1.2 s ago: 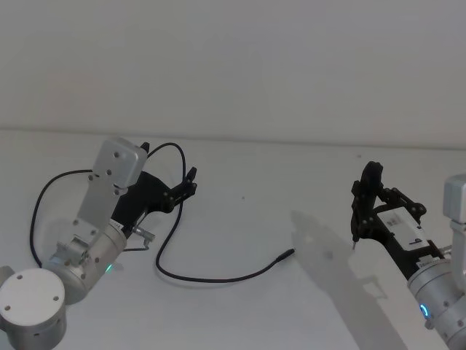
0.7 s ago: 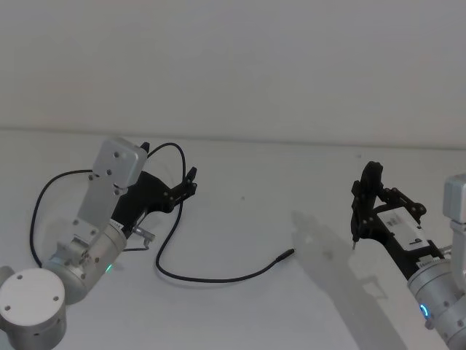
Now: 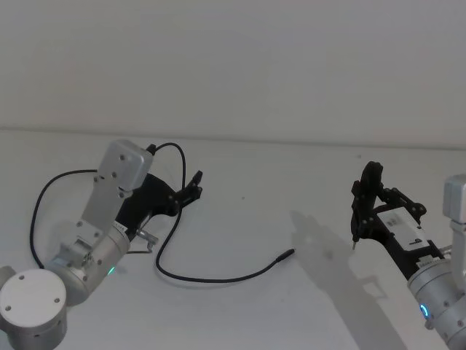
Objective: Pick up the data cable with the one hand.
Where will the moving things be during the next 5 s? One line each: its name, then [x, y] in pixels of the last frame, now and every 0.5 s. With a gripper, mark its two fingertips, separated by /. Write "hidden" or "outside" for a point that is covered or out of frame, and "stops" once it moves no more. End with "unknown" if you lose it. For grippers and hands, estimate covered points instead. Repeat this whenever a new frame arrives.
black electric screwdriver: [366, 198] [366, 198] [366, 198] [366, 198] [366, 198] [366, 198] [366, 198] [366, 198] [366, 198] [366, 198] [366, 181]
robot's left gripper: [154, 149]/[199, 176] [183, 165]/[221, 201] [205, 189]/[233, 236] [221, 221]/[240, 273] [225, 229]/[243, 281] [224, 232]/[242, 281] [226, 234]/[245, 282] [231, 240]/[245, 276] [235, 251]/[240, 265] [236, 256]/[237, 259] [243, 245]/[245, 248]
robot's right gripper: [358, 181]/[371, 178] [358, 181]/[371, 178] [358, 181]/[371, 178] [358, 181]/[371, 178] [358, 181]/[371, 178] [358, 181]/[371, 178] [358, 181]/[371, 178] [358, 181]/[371, 178] [358, 181]/[371, 178] [358, 181]/[371, 178] [358, 164]/[372, 160]

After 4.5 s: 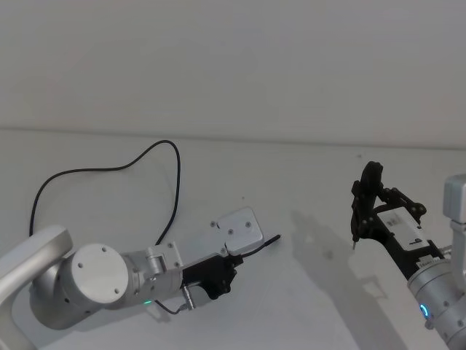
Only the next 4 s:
black data cable: [151, 207] [155, 205] [156, 200] [155, 198] stops
black electric screwdriver: [366, 198] [366, 181] [364, 153] [358, 137] [349, 126] [339, 125] [335, 125] [330, 124] [326, 123]
robot's left gripper: [236, 256]/[237, 259] [243, 245]/[245, 248] [241, 229]/[242, 233] [236, 219]/[238, 223] [235, 215]/[236, 220] stops
robot's right gripper: [358, 181]/[371, 178] [358, 164]/[372, 160] [357, 133]/[371, 129] [353, 113]/[368, 108] [339, 105]/[354, 100] [329, 104]/[343, 99] [325, 104]/[339, 99] [320, 101]/[334, 97] [316, 101]/[329, 96]

